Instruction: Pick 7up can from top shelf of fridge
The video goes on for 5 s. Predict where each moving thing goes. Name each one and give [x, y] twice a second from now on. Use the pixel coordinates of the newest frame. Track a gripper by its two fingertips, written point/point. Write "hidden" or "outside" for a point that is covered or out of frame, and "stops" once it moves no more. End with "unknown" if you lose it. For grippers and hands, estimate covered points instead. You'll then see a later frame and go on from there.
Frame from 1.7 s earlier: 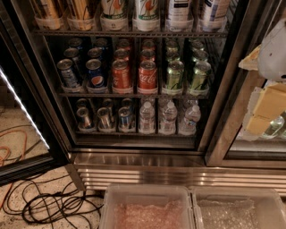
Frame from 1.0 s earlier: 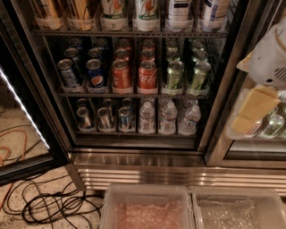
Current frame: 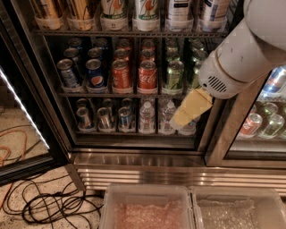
robot gripper with yellow fingers: [173, 125]/[197, 79] [151, 121]/[178, 77] [140, 110]/[168, 70] [134, 98]/[163, 62] [130, 93]/[160, 57] [118, 77]/[151, 47] [115, 69]/[149, 41] [109, 58]/[146, 34] [112, 39]/[149, 23] [118, 26]/[155, 15] [121, 23]/[158, 13]

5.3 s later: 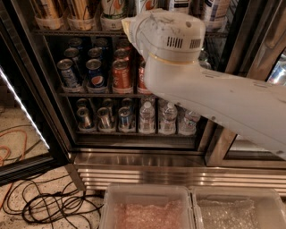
robot gripper with yellow fingers: [123, 22]/[160, 12] [128, 15]/[164, 7] [130, 10]/[166, 4] [129, 11]/[165, 4] [129, 12]/[163, 4] [128, 11]/[162, 3] [128, 6]/[163, 1] [130, 6]/[165, 1] [133, 8]/[168, 1] stops

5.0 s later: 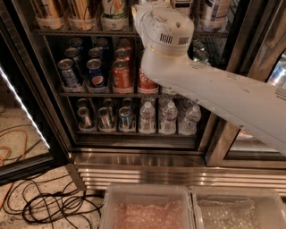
white 7up can: [147, 12] [147, 12] [147, 12] [147, 12] [147, 11] [147, 11] hidden hidden [146, 4] [147, 2] [148, 1]
robot gripper with yellow fingers: [133, 7]/[168, 1] [132, 6]/[167, 1] [132, 5]/[165, 1] [132, 4]/[163, 1] [132, 4]/[161, 1] [132, 3]/[161, 1] [132, 1]/[160, 0] [131, 1]/[159, 0] [133, 0]/[159, 0] [134, 0]/[160, 0] outside

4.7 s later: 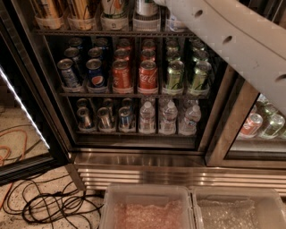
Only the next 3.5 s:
white 7up can: [147, 1] [149, 2] [149, 3] [151, 11] [153, 32] [152, 52] [150, 72] [149, 86]
robot gripper with yellow fingers: outside [135, 0]/[161, 0] [135, 0]/[161, 0] [135, 9]/[161, 4] [137, 34]/[163, 18] [135, 54]/[161, 37] [133, 74]/[160, 57] [132, 87]/[159, 70]

